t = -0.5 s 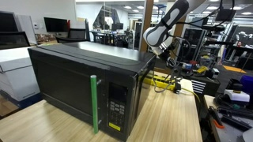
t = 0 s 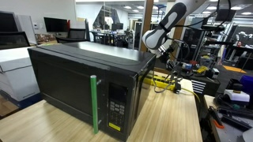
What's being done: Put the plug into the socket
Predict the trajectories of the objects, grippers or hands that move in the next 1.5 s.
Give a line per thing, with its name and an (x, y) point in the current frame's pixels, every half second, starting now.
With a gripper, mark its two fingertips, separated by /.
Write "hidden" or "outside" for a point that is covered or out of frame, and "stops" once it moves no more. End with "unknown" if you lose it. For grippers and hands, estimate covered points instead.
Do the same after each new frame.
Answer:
gripper: (178, 73)/(177, 74) (175, 76)/(174, 80) (169, 64)/(167, 70) (159, 55)/(156, 60)

